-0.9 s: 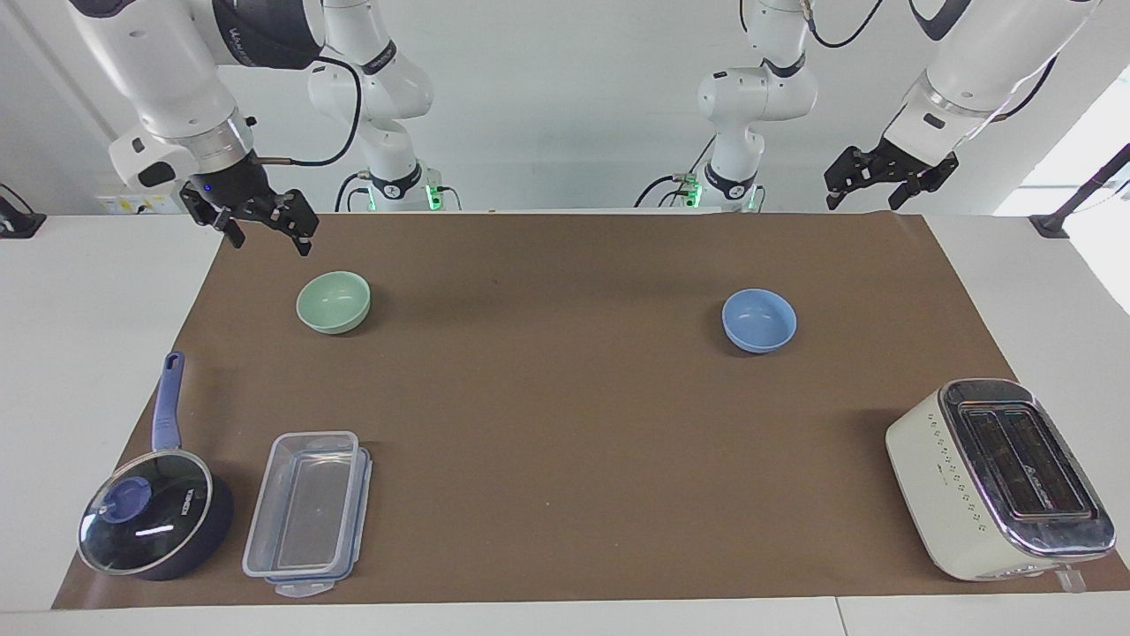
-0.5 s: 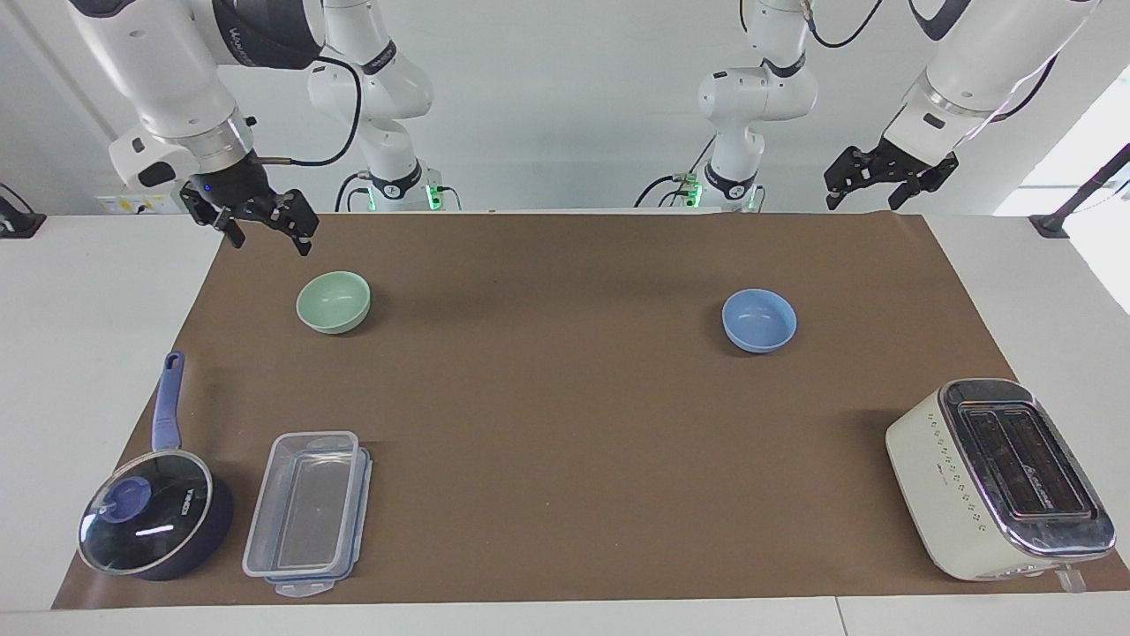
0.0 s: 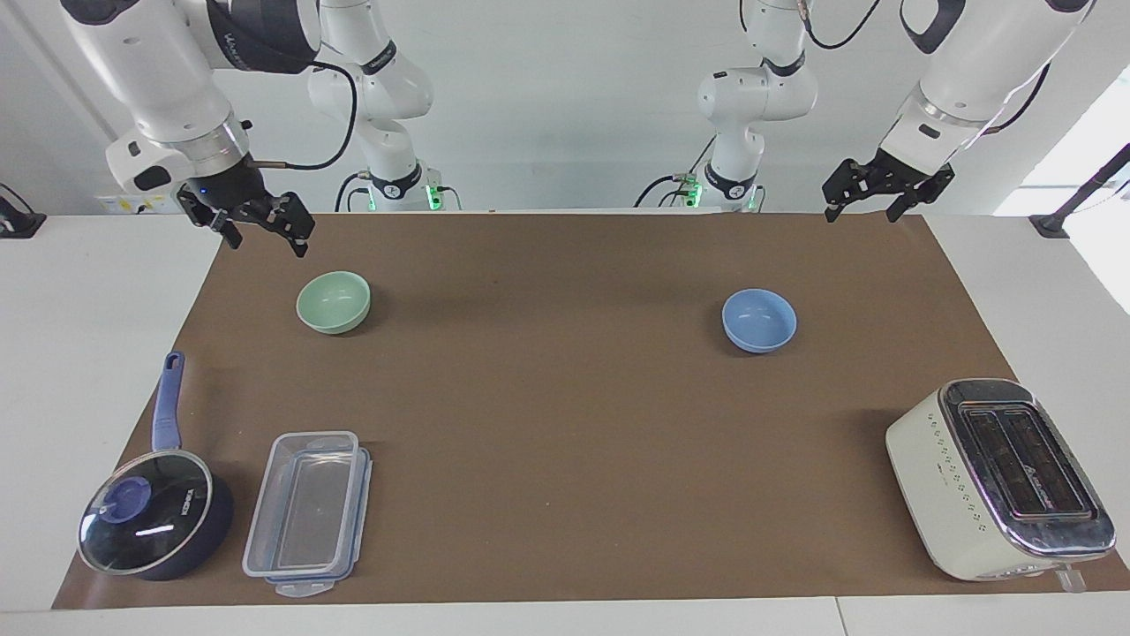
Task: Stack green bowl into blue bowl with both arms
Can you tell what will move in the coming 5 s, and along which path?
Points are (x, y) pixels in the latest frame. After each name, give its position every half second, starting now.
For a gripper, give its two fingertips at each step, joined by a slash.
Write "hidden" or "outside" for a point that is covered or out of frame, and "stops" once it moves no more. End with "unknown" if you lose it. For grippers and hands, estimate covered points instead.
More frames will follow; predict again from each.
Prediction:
green bowl: (334, 302) (334, 302) (334, 302) (334, 302) (334, 302) (334, 302) (333, 300) (313, 288) (327, 267) (389, 265) (496, 273)
blue bowl: (759, 320) (759, 320) (759, 320) (759, 320) (756, 316) (745, 313) (635, 308) (577, 313) stops
robot's left gripper: (833, 218)/(890, 217) (803, 275)/(854, 274) (780, 316)/(826, 316) (770, 316)/(810, 318) (779, 315)/(792, 316) (792, 314)/(794, 315) (657, 306)/(659, 306) (601, 311)/(603, 311) (595, 315)/(609, 316) (695, 310)/(742, 305) (831, 273)/(883, 271)
robot's right gripper: (240, 244)/(300, 252) (247, 261)/(303, 269) (265, 276)/(315, 281) (276, 294)/(322, 297) (276, 302)/(321, 302) (290, 305)/(317, 304) (300, 303)/(302, 303) (272, 295)/(275, 295) (278, 263)/(281, 263) (343, 263)/(346, 263) (457, 271)/(460, 271)

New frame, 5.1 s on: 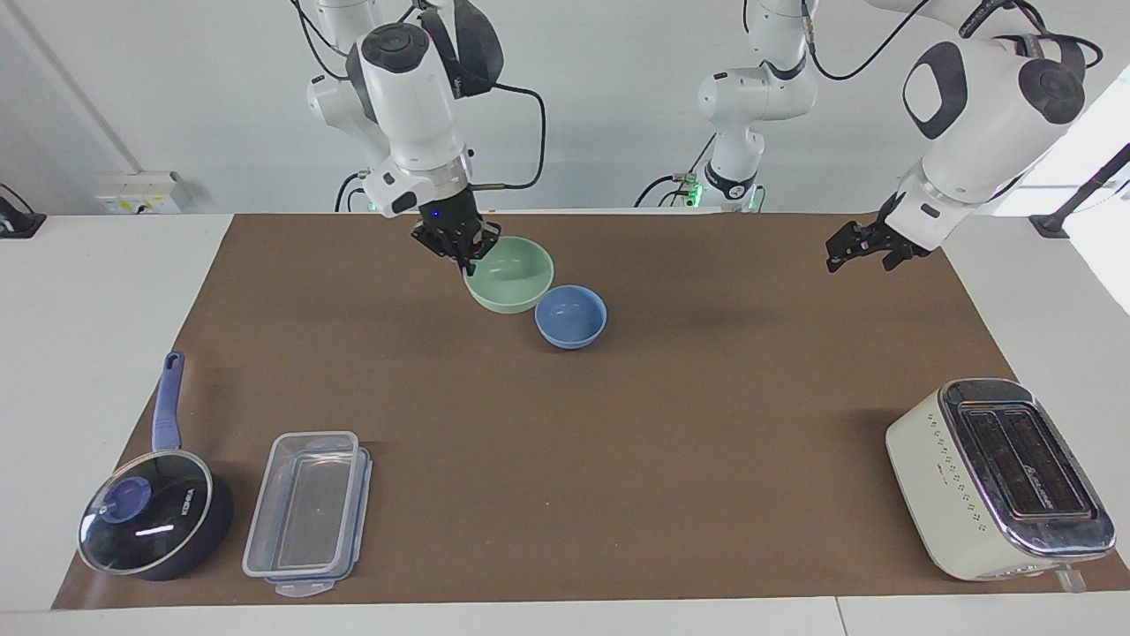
green bowl: (508, 274) (581, 286) (572, 290) (574, 295) (569, 300) (572, 305) stops
robot's left gripper: (835, 267)/(887, 265) (852, 232)/(909, 229) (853, 231)/(910, 229) (858, 224)/(915, 221) (856, 220)/(913, 217) (848, 222)/(905, 220) (856, 229)/(914, 227) stops
robot's right gripper: (468, 272)/(471, 272) (544, 288)/(546, 288) (537, 292)/(539, 292) (538, 299)/(540, 299) (532, 303)/(534, 303) (536, 309)/(538, 309) (532, 310)/(544, 309) (484, 295)/(532, 292) (372, 283)/(423, 290) (296, 272)/(350, 283) (256, 272)/(314, 285)

